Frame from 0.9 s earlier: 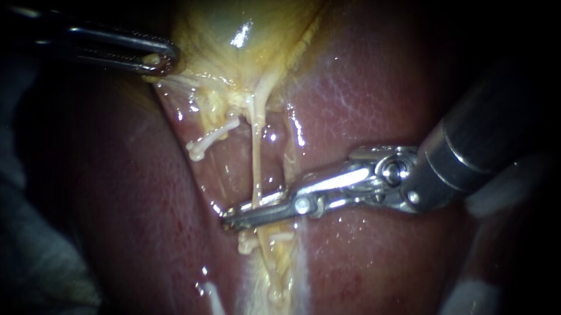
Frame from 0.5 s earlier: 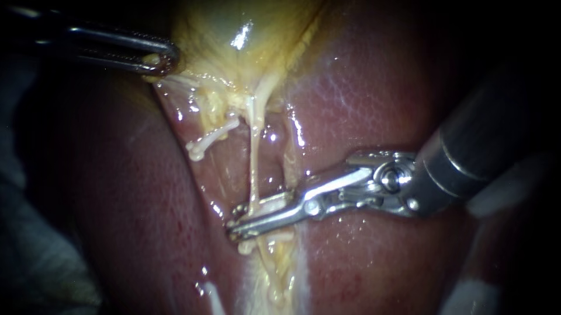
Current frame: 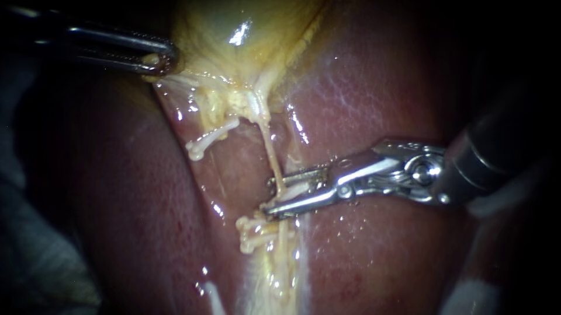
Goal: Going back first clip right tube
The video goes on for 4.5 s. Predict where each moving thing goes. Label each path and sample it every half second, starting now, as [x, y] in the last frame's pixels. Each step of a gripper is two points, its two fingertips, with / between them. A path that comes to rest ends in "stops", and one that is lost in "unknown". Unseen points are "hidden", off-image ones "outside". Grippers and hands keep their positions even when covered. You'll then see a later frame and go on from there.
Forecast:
white surgical clip: [287, 196] [292, 201] [276, 203] [261, 205] [259, 216] [266, 205] [286, 191] [278, 194] [268, 199] [268, 199]
thin pale tissue tube: [278, 178] [281, 179] [269, 180] [258, 180] [256, 183] [262, 182] [281, 176] [275, 178] [268, 181] [268, 181]
right gripper: [269, 183]/[262, 213] [288, 185]/[288, 223] [264, 187]/[261, 225] [242, 190]/[237, 228] [244, 205]/[240, 248] [242, 203]/[242, 248] [262, 184]/[261, 227] [296, 168]/[296, 218] [323, 156]/[325, 212] [330, 151]/[333, 208]

